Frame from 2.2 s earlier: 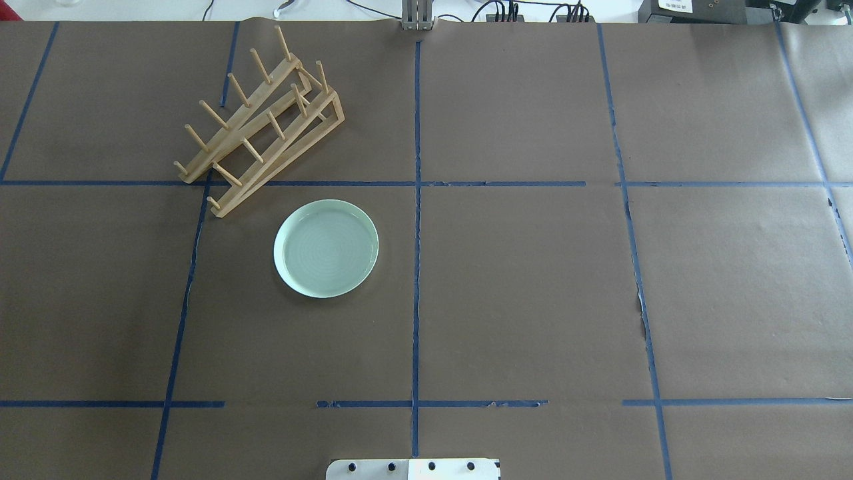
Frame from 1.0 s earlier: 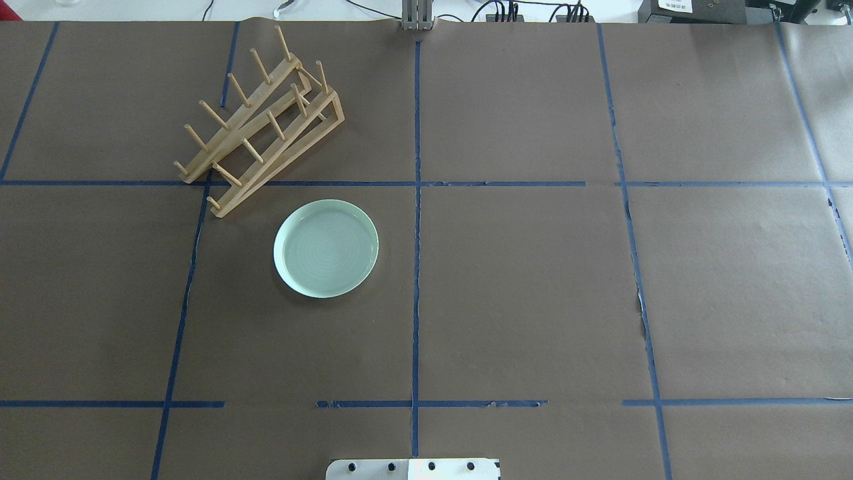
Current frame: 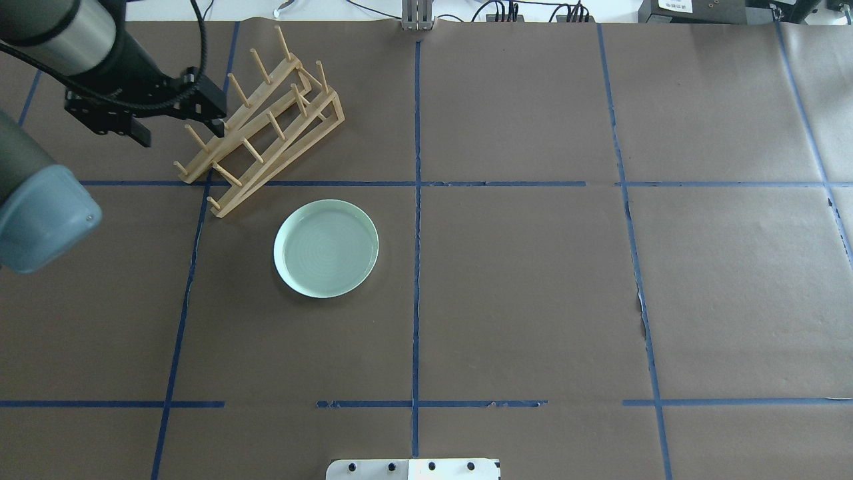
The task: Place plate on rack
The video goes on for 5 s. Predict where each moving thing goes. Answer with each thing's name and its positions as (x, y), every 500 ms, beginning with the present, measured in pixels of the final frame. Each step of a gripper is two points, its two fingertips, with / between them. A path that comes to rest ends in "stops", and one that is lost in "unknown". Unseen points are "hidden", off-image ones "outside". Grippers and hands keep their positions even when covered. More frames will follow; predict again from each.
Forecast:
pale green plate: (327, 248) (327, 248) (327, 248) (327, 248) (327, 248) (327, 248) (327, 248) (321, 236) (315, 222) (292, 142) (269, 61)
robot's left gripper: (154, 141)/(222, 134) (248, 194)/(312, 189) (298, 217)/(355, 217) (337, 237)/(386, 235) (346, 246)/(394, 244) (350, 251)/(393, 250) (364, 252)/(383, 251) (379, 248)/(381, 248) (364, 201)/(366, 201) (308, 86)/(310, 86) outside

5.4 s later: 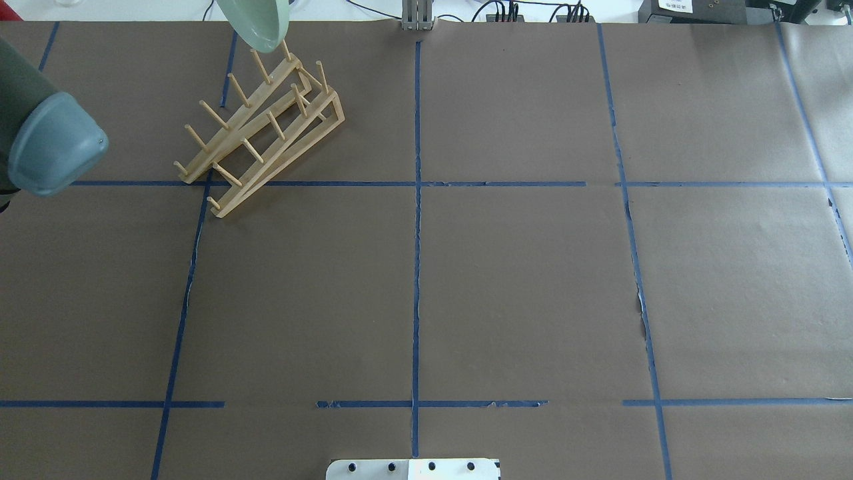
pale green plate: (252, 4) hidden (283, 1) (283, 14) (283, 24) (283, 35) (284, 45) (291, 53) stops
robot's left gripper: outside outside outside outside outside outside outside (271, 14)/outside (266, 35)/outside (259, 33)/outside (228, 27)/(265, 6)

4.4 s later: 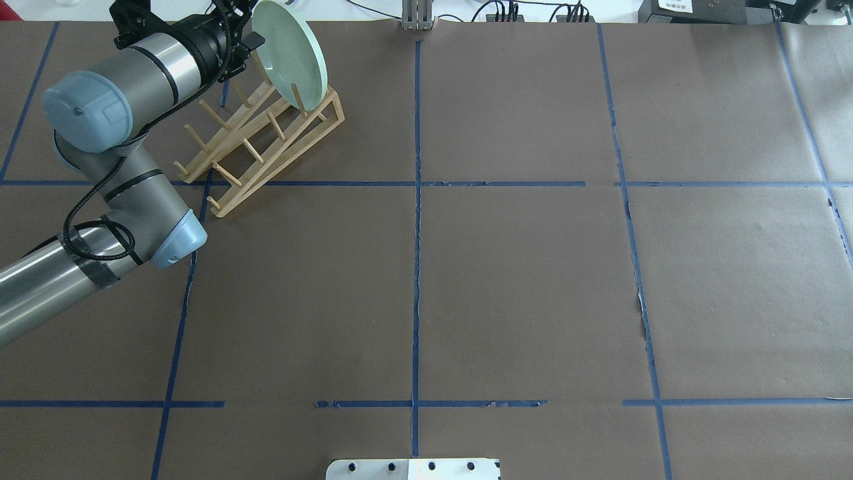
robot's left gripper: (262, 34)/outside (239, 30)/(274, 5) (152, 1)/outside outside/(110, 8) (6, 53)/(59, 68) outside outside outside stops

